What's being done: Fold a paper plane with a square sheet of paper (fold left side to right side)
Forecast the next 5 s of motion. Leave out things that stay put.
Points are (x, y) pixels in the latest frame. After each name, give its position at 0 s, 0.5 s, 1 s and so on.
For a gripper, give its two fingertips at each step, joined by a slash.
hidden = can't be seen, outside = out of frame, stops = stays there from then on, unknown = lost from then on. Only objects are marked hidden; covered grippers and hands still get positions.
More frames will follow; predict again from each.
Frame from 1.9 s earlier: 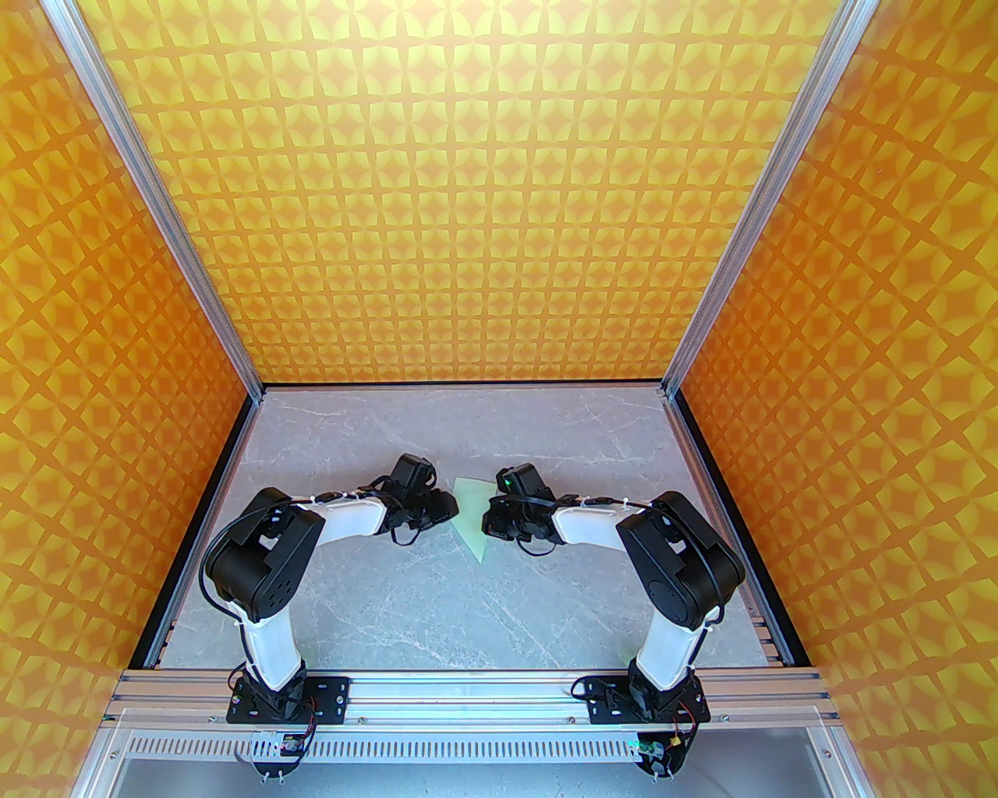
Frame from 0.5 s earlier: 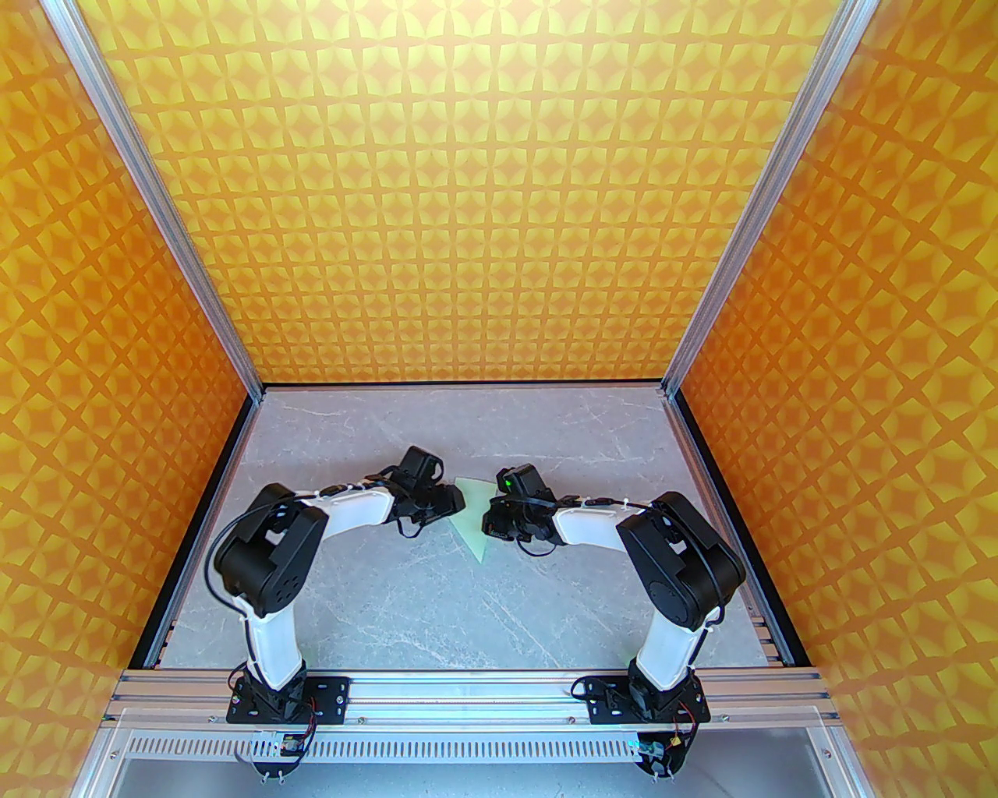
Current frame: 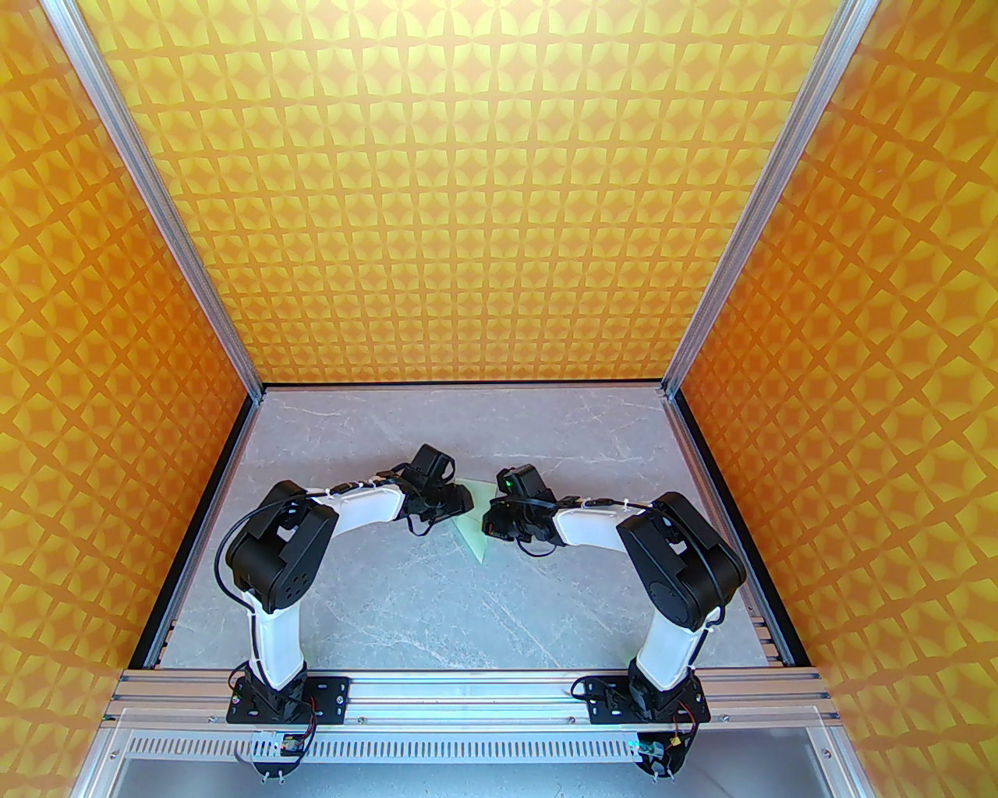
left gripper: (469, 510)/(471, 503) (466, 513)/(469, 507) (466, 517)/(467, 511) (464, 528)/(464, 522) (463, 525)/(463, 519) (470, 529)/(471, 523) stops
right gripper: (483, 531)/(483, 525) (483, 531)/(483, 525) (484, 533)/(484, 527) (487, 543)/(487, 537) (480, 556)/(480, 550) (476, 555)/(476, 549) (474, 556)/(474, 550) (472, 557)/(472, 551) (471, 565)/(471, 559) (471, 571)/(471, 565) (478, 563)/(478, 557)

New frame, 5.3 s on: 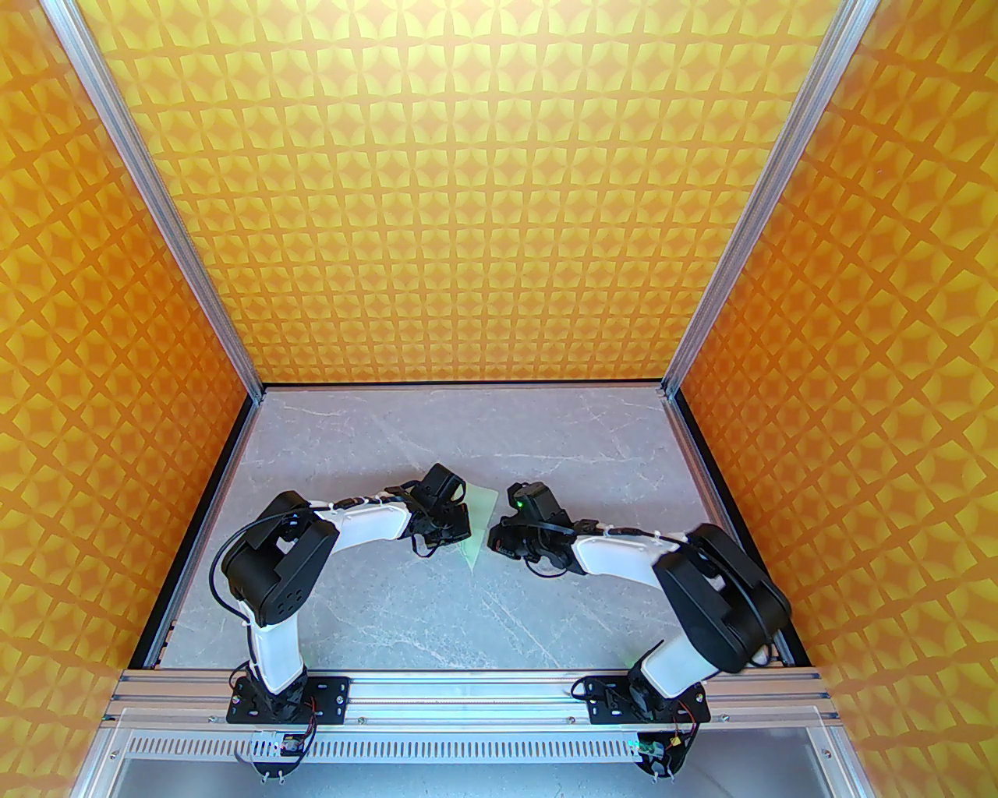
right gripper: (490, 547)/(490, 541) (483, 539)/(485, 533) (482, 536)/(482, 530) (483, 530)/(483, 524) (480, 536)/(482, 530) (480, 536)/(481, 530) (480, 536)/(480, 530) (480, 536)/(480, 530) (480, 536)/(480, 530) (483, 536)/(483, 530) (486, 526)/(487, 520)

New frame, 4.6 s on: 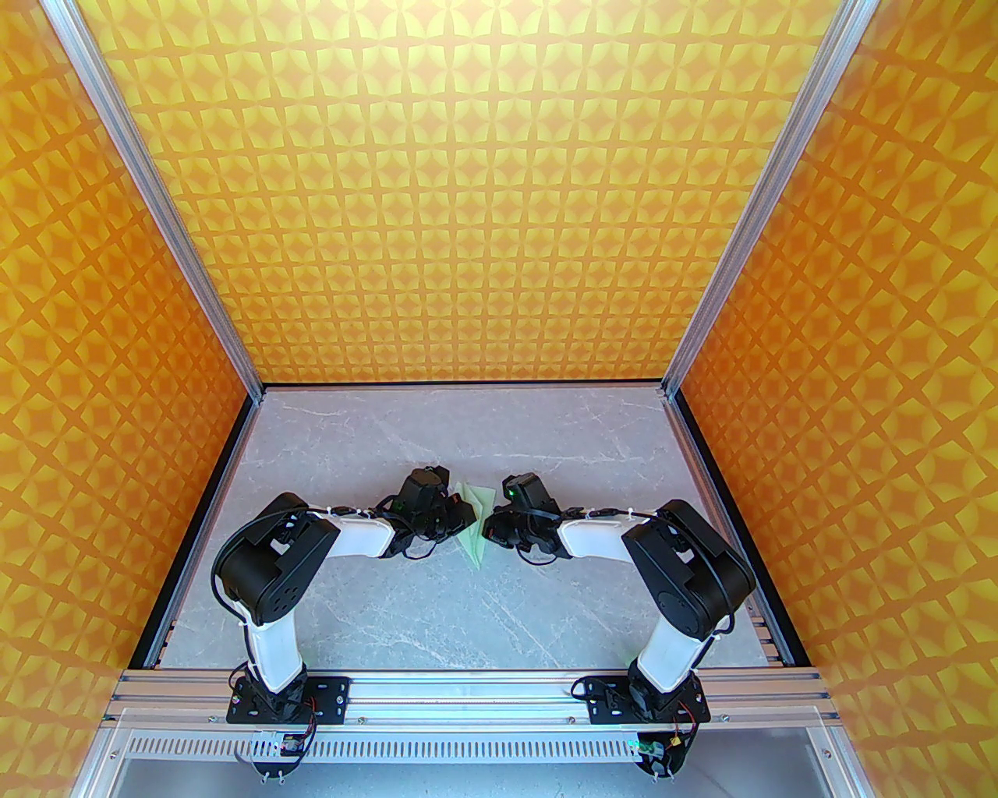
left gripper: (472, 522)/(474, 516) (476, 522)/(476, 516) (477, 521)/(477, 516) (477, 523)/(477, 517) (479, 528)/(479, 522) (482, 536)/(482, 530) (485, 544)/(485, 538) stops

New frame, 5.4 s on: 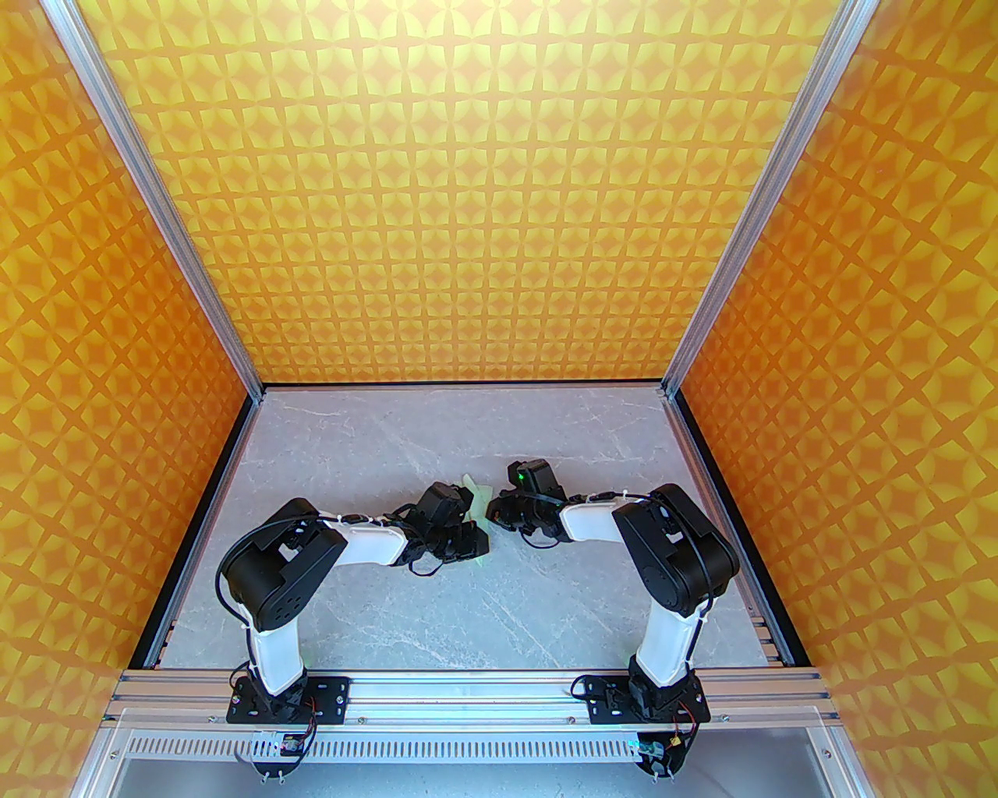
left gripper: (487, 552)/(487, 546) (490, 555)/(490, 549) (492, 558)/(492, 552) (494, 562)/(494, 556) (496, 570)/(496, 564) (485, 542)/(485, 536) (483, 517)/(483, 511) (482, 506)/(483, 500) (479, 513)/(481, 507) stops
right gripper: (487, 519)/(487, 513) (487, 519)/(487, 513) (487, 519)/(487, 513) (487, 519)/(487, 513) (487, 519)/(487, 513) (487, 519)/(487, 513) (487, 519)/(487, 513) (487, 519)/(487, 513) (487, 519)/(487, 513) (488, 516)/(488, 510) (476, 541)/(476, 535)

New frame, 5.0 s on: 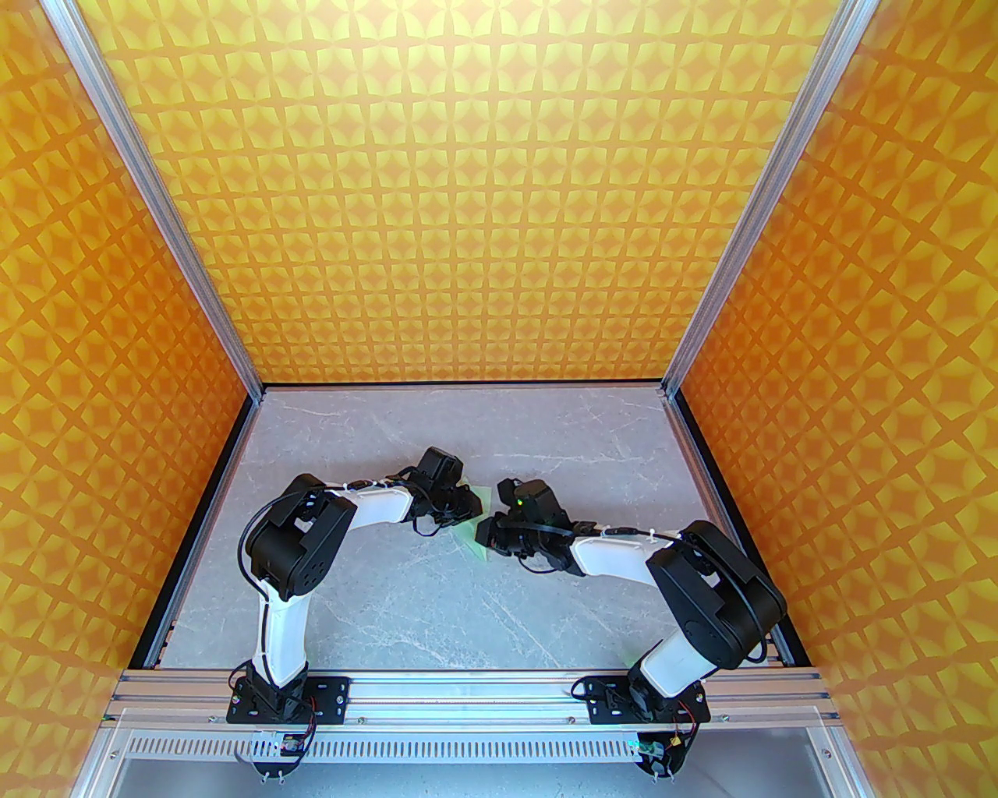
left gripper: (479, 514)/(480, 508) (479, 514)/(480, 508) (480, 513)/(482, 507) (481, 516)/(482, 509) (481, 518)/(483, 512) (482, 518)/(483, 512) (479, 503)/(479, 497) (474, 483)/(474, 476) (465, 463)/(465, 457) (479, 479)/(479, 473) (480, 494)/(480, 488)

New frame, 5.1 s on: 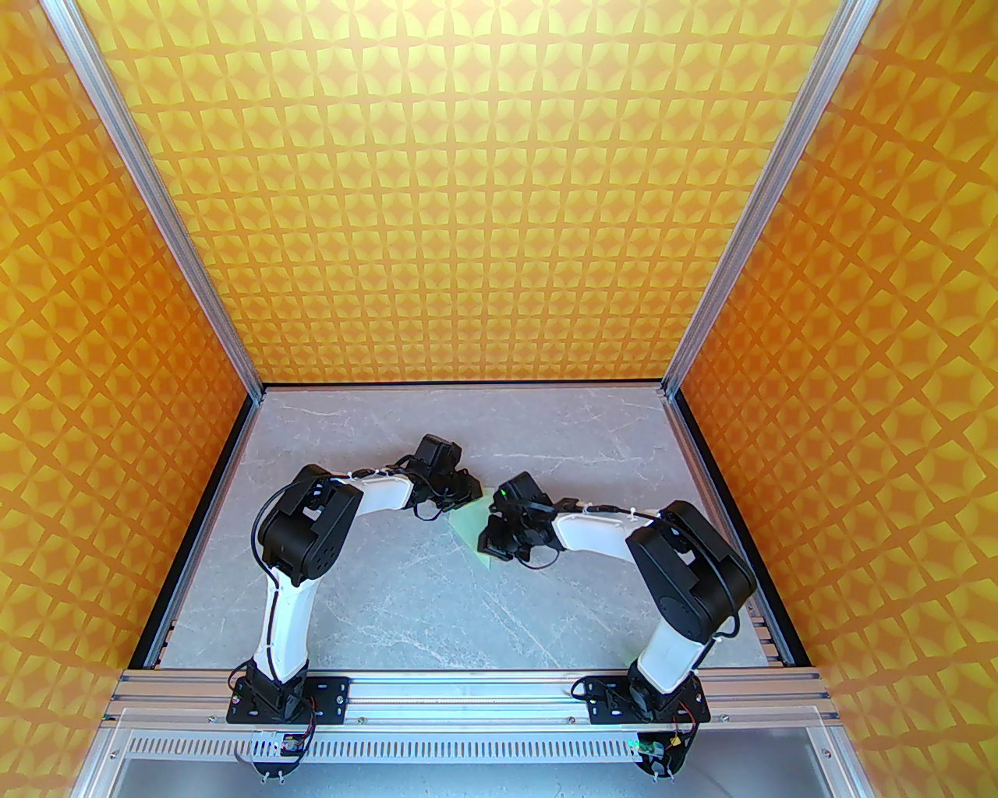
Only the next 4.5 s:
left gripper: (480, 497)/(480, 491) (480, 497)/(480, 491) (485, 494)/(485, 488) (484, 507)/(484, 500) (483, 514)/(483, 508) (483, 513)/(483, 507) (483, 511)/(483, 504) (476, 508)/(476, 501) (466, 506)/(467, 500) (466, 512)/(468, 506)

